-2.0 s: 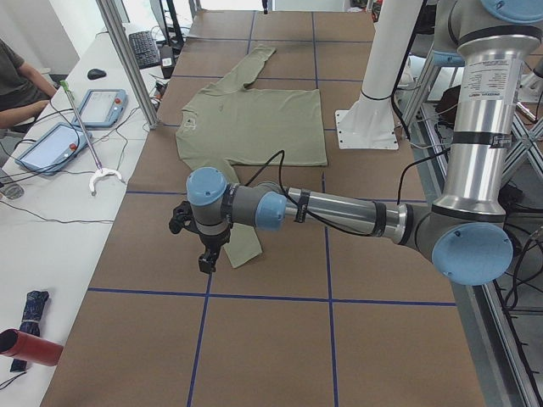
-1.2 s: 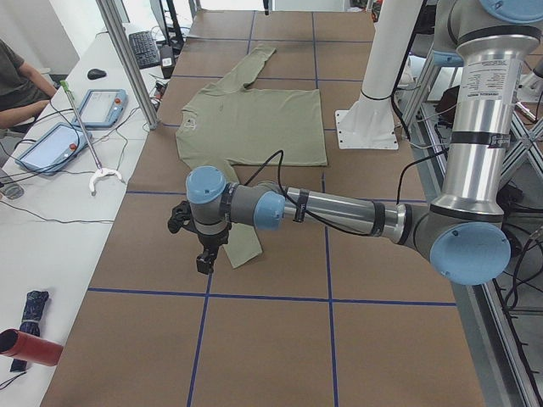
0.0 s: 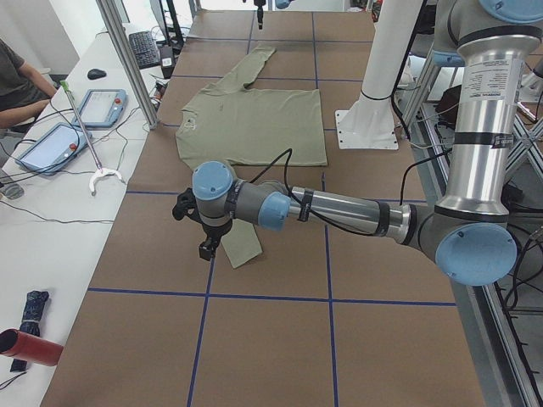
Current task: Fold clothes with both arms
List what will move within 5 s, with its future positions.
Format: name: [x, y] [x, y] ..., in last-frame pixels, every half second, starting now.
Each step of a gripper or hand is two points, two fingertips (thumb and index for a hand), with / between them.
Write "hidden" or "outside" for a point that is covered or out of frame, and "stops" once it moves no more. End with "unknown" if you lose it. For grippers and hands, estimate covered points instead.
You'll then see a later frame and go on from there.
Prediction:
robot's right gripper: [261, 31]/[262, 26] [260, 40]/[261, 34] [263, 46]/[263, 41] [264, 50]/[264, 45] [265, 49]/[265, 48] [263, 49]/[264, 47] [263, 48]/[263, 48] [257, 47]/[257, 46] [248, 54]/[248, 54] [232, 79]/[232, 79] [229, 119]/[229, 119]

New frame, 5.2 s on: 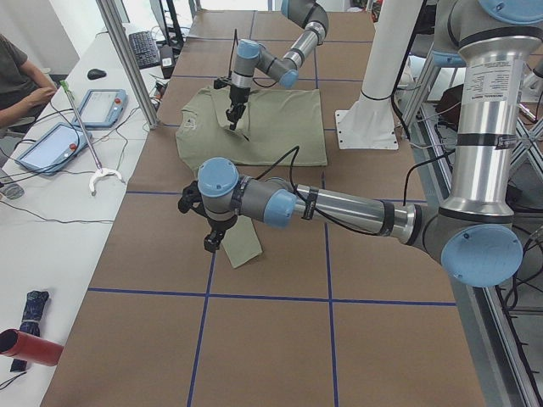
human hand on the left: [48, 88]/[55, 92] outside outside outside outside [24, 75]/[35, 82] [29, 80]/[40, 85] [35, 85]/[44, 89] [39, 89]/[48, 92] outside outside
robot's left gripper: [216, 247]/[231, 222] [216, 246]/[231, 221] [216, 245]/[231, 220] [218, 239]/[234, 215] [229, 246]/[239, 221] [226, 264]/[234, 239] [226, 266]/[233, 242] [233, 267]/[239, 244] [237, 269]/[242, 248] [237, 266]/[242, 250] [238, 245]/[238, 244]
robot's right gripper: [232, 131]/[232, 131] [232, 138]/[232, 137] [225, 140]/[226, 140] [220, 140]/[228, 136] [219, 120]/[229, 117] [220, 104]/[230, 102] [224, 99]/[234, 97] [225, 99]/[234, 97] [225, 99]/[235, 97] stops

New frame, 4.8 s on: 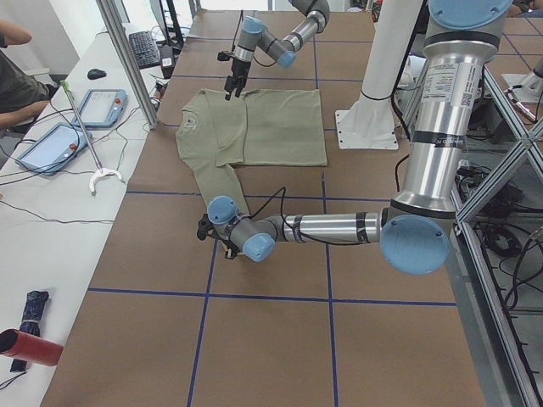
olive green long-sleeve shirt: [245, 141] [245, 139] [246, 136] [248, 133] [249, 130] stops
human hand on the left: outside outside outside outside outside outside [33, 86]/[43, 85] [26, 86]/[43, 90] [29, 83]/[47, 91] [30, 89]/[46, 100] [24, 120]/[34, 129]
human hand on the right: outside outside outside outside outside outside [21, 66]/[38, 73] [23, 70]/[39, 69] [33, 72]/[45, 75] [41, 75]/[49, 80] outside
robot's left gripper: [237, 254]/[239, 246] [238, 242]/[238, 242] [233, 202]/[233, 201] [236, 140]/[236, 139] [234, 89]/[234, 89] [238, 77]/[238, 77] [238, 84]/[238, 84] [240, 82]/[239, 77] [246, 82]/[243, 70] [254, 89]/[251, 77] [257, 103]/[255, 90]
robot's right gripper: [227, 101]/[236, 98] [230, 105]/[239, 102] [232, 95]/[240, 93] [237, 71]/[244, 68] [241, 55]/[246, 51] [246, 45]/[250, 40] [247, 44]/[251, 39] [247, 44]/[251, 38] [250, 44]/[254, 39] [265, 61]/[271, 57] [287, 82]/[294, 78]

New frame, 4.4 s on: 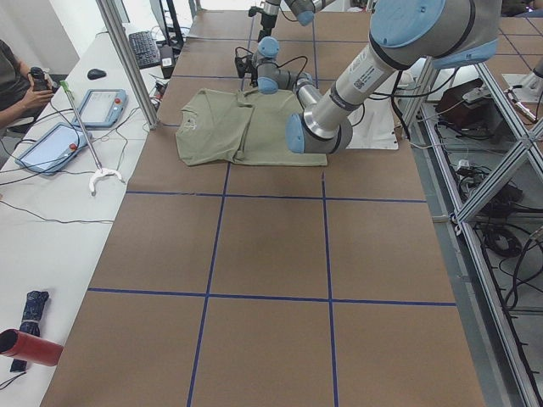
human hand on the left: [31, 81]/[49, 92] [25, 111]/[37, 121] [19, 142]/[25, 150] [14, 170]/[14, 177] outside outside outside outside outside outside outside
robot's left gripper: [251, 86]/[248, 74] [256, 100]/[255, 87] [257, 106]/[256, 93] [257, 107]/[256, 94] [257, 107]/[256, 94] [257, 108]/[256, 95] [257, 109]/[256, 96] [257, 109]/[256, 96] [257, 110]/[255, 96] [266, 118]/[263, 105] [293, 140]/[288, 128]
robot's right gripper: [260, 54]/[265, 50] [281, 77]/[288, 74] [296, 88]/[302, 84] [300, 91]/[306, 86] [305, 93]/[311, 89] [308, 94]/[314, 89] [312, 94]/[317, 90] [314, 95]/[318, 92] [316, 93]/[316, 93] stops

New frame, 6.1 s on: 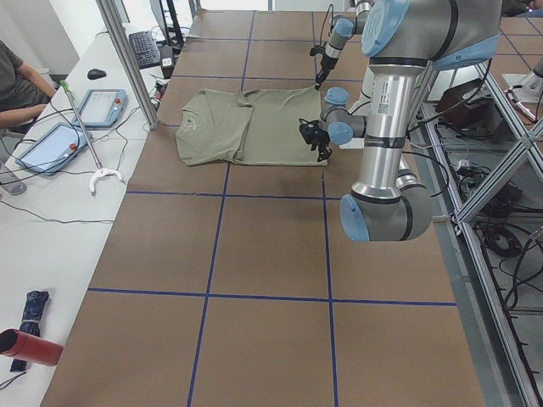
olive green long-sleeve shirt: [250, 128] [250, 128] [250, 128] [250, 128] [251, 127] [252, 126] [259, 126] [253, 127] [245, 128] [238, 129] [233, 128]
robot's left gripper: [318, 162]/[313, 151] [322, 166]/[316, 156] [323, 167]/[318, 158] [326, 167]/[322, 160] [324, 162]/[324, 162] [331, 156]/[331, 156] [339, 153]/[339, 153] [336, 140]/[336, 139] [299, 126]/[299, 126] [251, 133]/[251, 133] [222, 147]/[222, 146]
robot's right gripper: [317, 90]/[317, 90] [317, 90]/[317, 90] [317, 90]/[317, 90] [317, 90]/[317, 90] [317, 90]/[317, 90] [321, 89]/[321, 89] [328, 87]/[328, 87] [325, 85]/[325, 85] [300, 79]/[300, 79] [260, 77]/[261, 77] [234, 76]/[234, 76]

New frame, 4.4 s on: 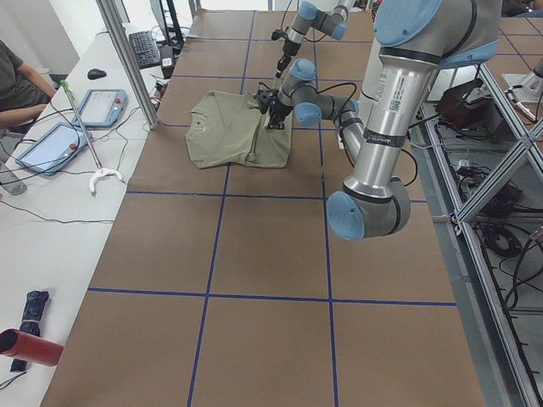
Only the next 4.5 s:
olive green long-sleeve shirt: [240, 129] [234, 128] [230, 127] stops
robot's left gripper: [262, 130]/[262, 130] [228, 143]/[228, 142] [212, 153]/[212, 152] [204, 157]/[204, 156] [201, 160]/[201, 159] [200, 162]/[200, 161] [201, 164]/[201, 163] [200, 165]/[200, 162] [199, 164]/[199, 156] [199, 163]/[199, 155]
robot's right gripper: [271, 78]/[271, 78] [240, 75]/[240, 75] [223, 79]/[223, 79] [216, 85]/[217, 85] [213, 86]/[214, 86] [212, 87]/[212, 86] [211, 87]/[212, 87] [210, 89]/[211, 87] [218, 87]/[224, 84] [247, 90]/[255, 87]

